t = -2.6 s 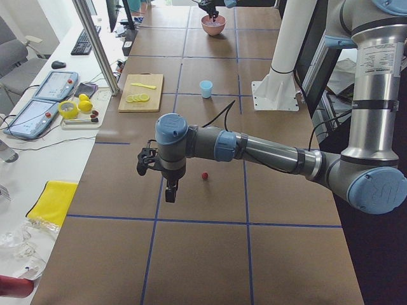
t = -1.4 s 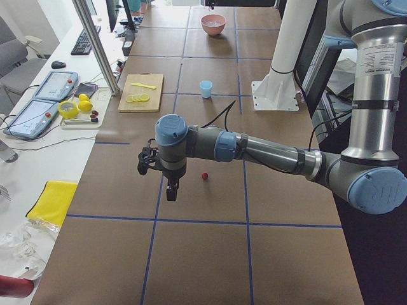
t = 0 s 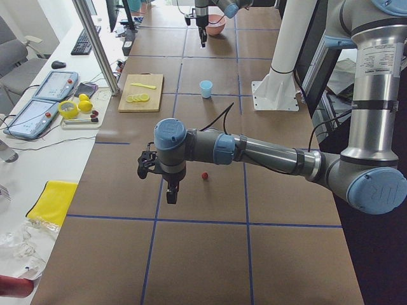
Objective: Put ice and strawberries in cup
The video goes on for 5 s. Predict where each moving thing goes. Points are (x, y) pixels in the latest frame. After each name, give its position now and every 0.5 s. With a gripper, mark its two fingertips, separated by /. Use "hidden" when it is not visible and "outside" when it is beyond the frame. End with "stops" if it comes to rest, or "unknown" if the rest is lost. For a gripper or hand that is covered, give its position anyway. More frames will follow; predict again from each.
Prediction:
robot's left gripper: (174, 201)/(178, 178) (174, 201)/(178, 178) (174, 201)/(178, 179) (174, 201)/(178, 179) (174, 199)/(178, 177) (178, 190)/(181, 170) (189, 188)/(191, 169) (200, 181)/(199, 164) (205, 181)/(204, 165) (202, 183)/(202, 167) (203, 183)/(202, 168)
robot's right gripper: (205, 53)/(204, 51) (210, 74)/(210, 72) (210, 83)/(210, 80) (210, 84)/(209, 81) (209, 83)/(208, 75) (204, 63)/(204, 55) (201, 45)/(199, 38) (198, 30)/(195, 22) (198, 22)/(196, 16) stops

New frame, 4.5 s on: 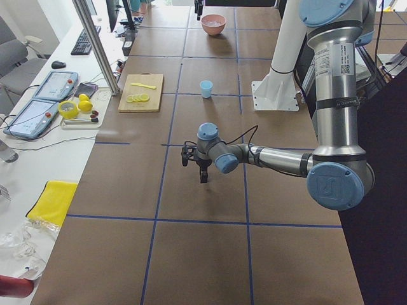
robot's left gripper: (202, 183)/(202, 167) (203, 183)/(202, 168) (203, 183)/(202, 169) (204, 183)/(203, 170) (204, 180)/(203, 174) (205, 169)/(205, 164) (202, 137)/(201, 133) (201, 102)/(200, 98) (203, 87)/(202, 83) (201, 83)/(200, 79) (206, 84)/(204, 81)
robot's right gripper: (198, 22)/(196, 15) (198, 22)/(196, 15) (198, 22)/(196, 15) (198, 22)/(196, 15) (198, 22)/(196, 15) (198, 21)/(196, 15) (198, 16)/(196, 10) (199, 7)/(197, 2) (200, 2)/outside stops

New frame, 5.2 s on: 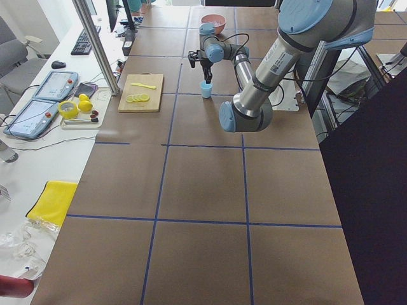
robot's left gripper: (207, 84)/(206, 81) (208, 86)/(206, 80) (208, 84)/(204, 74) (199, 83)/(197, 73) (187, 96)/(187, 86) (172, 111)/(176, 100) (164, 144)/(171, 129) (169, 184)/(177, 165) (174, 211)/(180, 190) (175, 218)/(177, 196) (176, 221)/(177, 198)

